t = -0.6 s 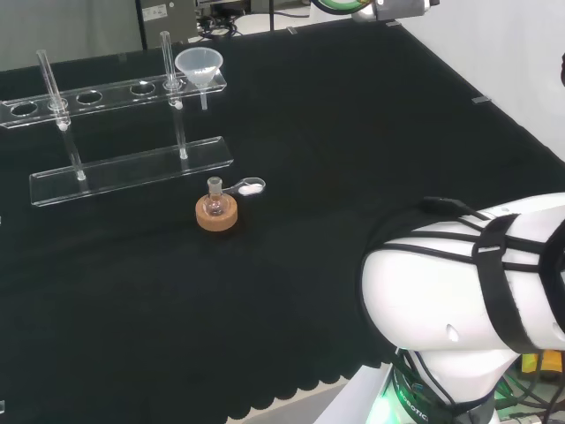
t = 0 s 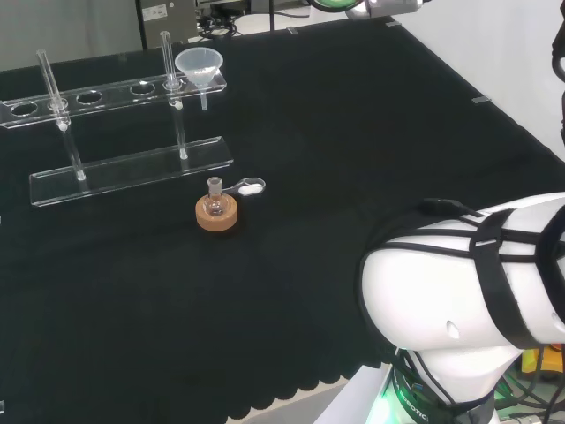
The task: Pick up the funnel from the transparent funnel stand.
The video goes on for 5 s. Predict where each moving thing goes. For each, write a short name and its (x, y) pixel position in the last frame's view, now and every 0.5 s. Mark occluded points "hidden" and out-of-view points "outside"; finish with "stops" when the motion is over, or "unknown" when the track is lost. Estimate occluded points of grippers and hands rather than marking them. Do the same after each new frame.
robot's hand: outside outside outside outside outside (200, 19) (186, 36) (177, 44) (172, 51) stops

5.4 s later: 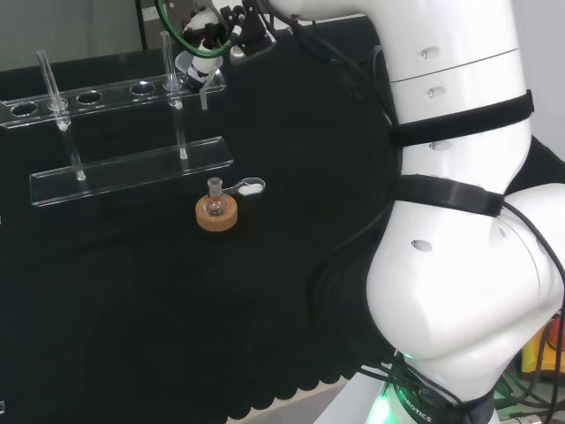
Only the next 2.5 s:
translucent plastic funnel: (200, 71) (200, 71) (200, 71) (200, 67) (200, 53) (202, 29)
robot's hand: (173, 57) (173, 58) (182, 59) (182, 66) (180, 50) (184, 25)

